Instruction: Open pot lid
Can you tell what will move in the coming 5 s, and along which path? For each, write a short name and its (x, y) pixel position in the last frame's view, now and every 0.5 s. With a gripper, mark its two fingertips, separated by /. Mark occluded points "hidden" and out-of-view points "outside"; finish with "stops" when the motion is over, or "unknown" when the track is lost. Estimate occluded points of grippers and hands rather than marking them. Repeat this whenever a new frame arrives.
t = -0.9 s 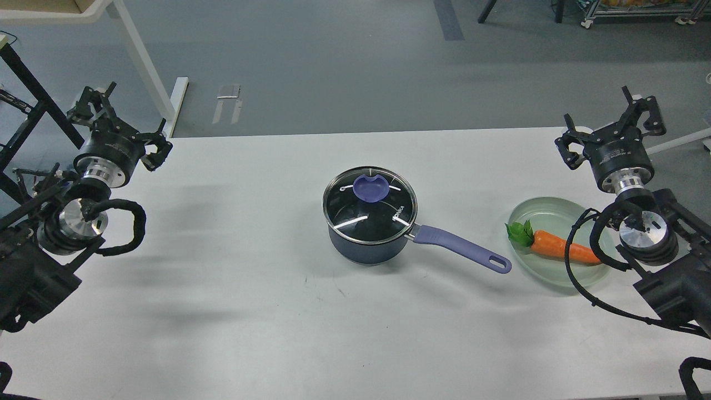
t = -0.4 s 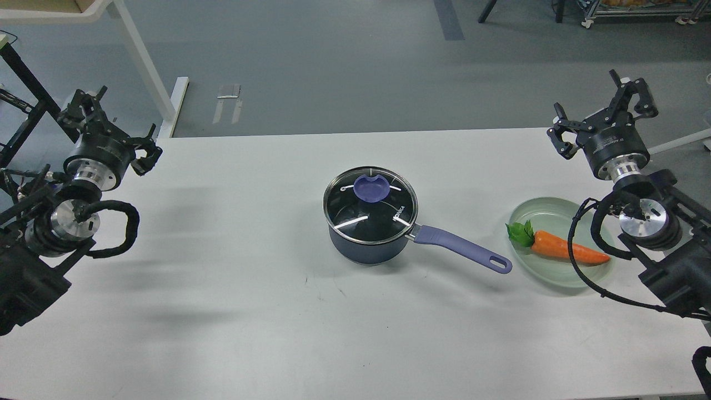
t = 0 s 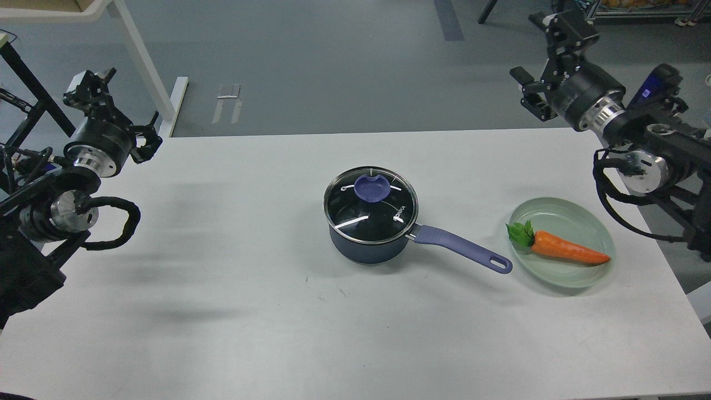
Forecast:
robot's left gripper: (109, 71)/(149, 110) (111, 69)/(151, 108) (115, 70)/(154, 109) (120, 65)/(157, 105) (119, 64)/(157, 105) (145, 49)/(174, 94) (276, 61)/(273, 100) (386, 148)/(354, 135) (381, 192)/(353, 161) (384, 207)/(359, 176) (381, 199)/(365, 178)
robot's right gripper: (522, 18)/(508, 67) (404, 168)/(434, 152) (437, 252)/(456, 230) (434, 258)/(449, 241) (436, 254)/(446, 240) (435, 252)/(442, 242) stops

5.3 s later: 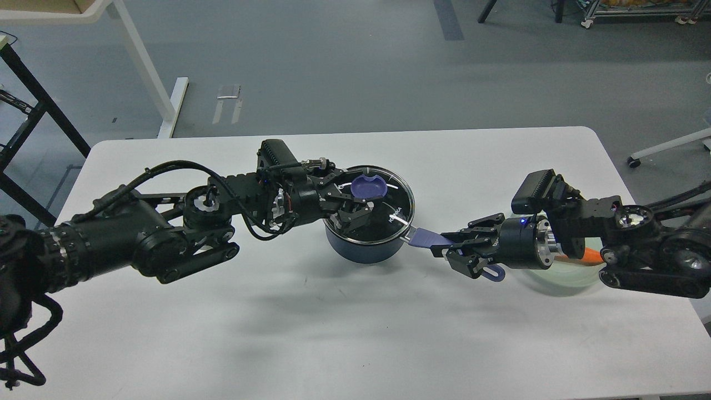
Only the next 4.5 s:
glass lid with purple knob: (368, 204) (285, 184) (206, 191) (184, 212) (186, 219) stops
robot's left gripper: (378, 197)/(365, 180) (337, 164)/(323, 149) (199, 188)/(182, 178) (190, 203)/(172, 194) (194, 206)/(172, 194) (196, 207)/(164, 192) (169, 118)/(135, 128) (158, 59)/(155, 99) (177, 60)/(207, 101) (171, 78)/(209, 113)
robot's right gripper: (435, 251)/(440, 244) (434, 250)/(440, 243) (433, 243)/(438, 236) (436, 246)/(441, 239) (436, 250)/(442, 242) (435, 252)/(444, 240) (430, 242)/(453, 214) (495, 46)/(518, 63) (579, 25)/(560, 70) (597, 65)/(550, 96)

